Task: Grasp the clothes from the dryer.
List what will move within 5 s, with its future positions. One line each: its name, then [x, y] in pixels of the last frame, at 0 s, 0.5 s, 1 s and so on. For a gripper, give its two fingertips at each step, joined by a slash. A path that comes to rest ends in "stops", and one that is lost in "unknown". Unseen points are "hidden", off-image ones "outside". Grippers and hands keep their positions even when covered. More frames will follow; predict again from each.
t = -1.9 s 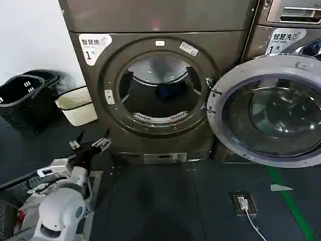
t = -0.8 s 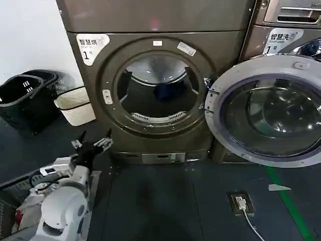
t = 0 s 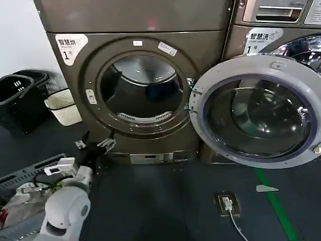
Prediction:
dark blue garment: [161, 91] [154, 92] [147, 92] [148, 92] [147, 93] [145, 97] [145, 101] [145, 104] [143, 108] [142, 112] hidden
black two-finger gripper: [89, 131]/[114, 129] [91, 131]/[116, 129] [93, 131]/[118, 128] [96, 129]/[121, 127] [98, 126]/[122, 126] [99, 126]/[123, 127] [99, 126]/[124, 126] [99, 126]/[125, 125] [99, 125]/[125, 124] [99, 124]/[125, 123] [100, 123]/[125, 121]

